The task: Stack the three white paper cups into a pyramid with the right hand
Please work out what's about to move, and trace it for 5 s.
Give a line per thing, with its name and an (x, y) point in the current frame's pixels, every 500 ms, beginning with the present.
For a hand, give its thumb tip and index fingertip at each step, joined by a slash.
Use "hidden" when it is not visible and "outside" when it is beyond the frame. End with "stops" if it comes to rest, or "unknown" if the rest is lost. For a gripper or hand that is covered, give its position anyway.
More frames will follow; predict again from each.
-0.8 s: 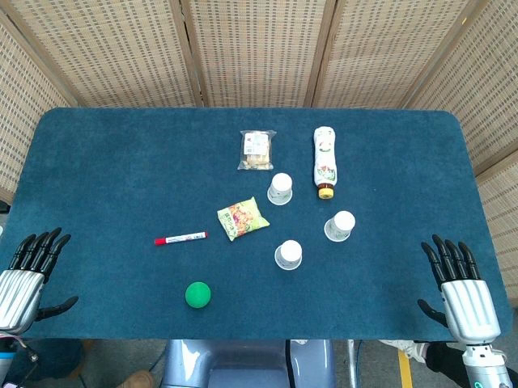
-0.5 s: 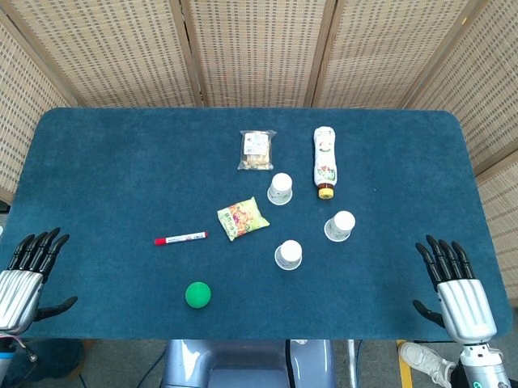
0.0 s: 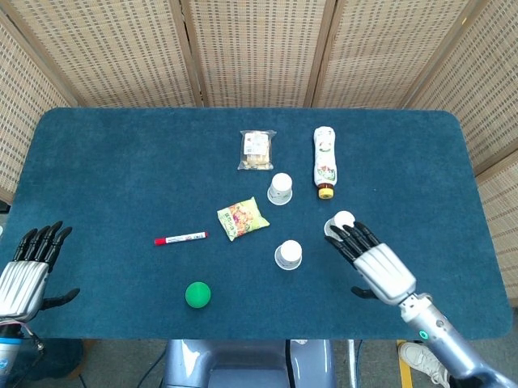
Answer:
white paper cup: (288, 255) (288, 255) (287, 253) (291, 236) (301, 222) (308, 225) stops
left robot hand: (79, 290)/(71, 228) (81, 285)/(74, 224) (80, 285)/(73, 224) (81, 286)/(73, 224) (81, 286)/(74, 225) (81, 286)/(73, 224) (79, 284)/(70, 222) (76, 278)/(66, 217) (76, 275)/(66, 214) (78, 277)/(69, 216) (80, 281)/(73, 219)
right robot hand: (352, 289)/(326, 238) (304, 276)/(274, 236) (299, 267)/(279, 237) (301, 247)/(288, 219) (309, 234)/(295, 206) (314, 236)/(295, 198) (308, 229)/(286, 178) (289, 209)/(271, 159) (278, 204)/(265, 167) (269, 196)/(262, 170) (277, 196)/(273, 177)

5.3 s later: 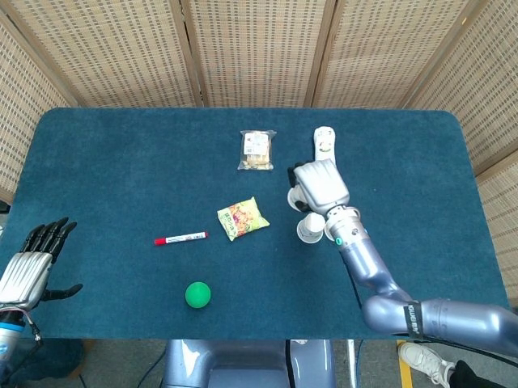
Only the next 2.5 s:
white paper cup: (303, 195) (327, 213) (333, 217) (334, 221) stops
right robot hand: (297, 204)/(291, 184) (319, 221)/(314, 203) (324, 224)/(319, 206) (331, 232)/(318, 196) (354, 238)/(338, 180) (382, 241)/(372, 179)

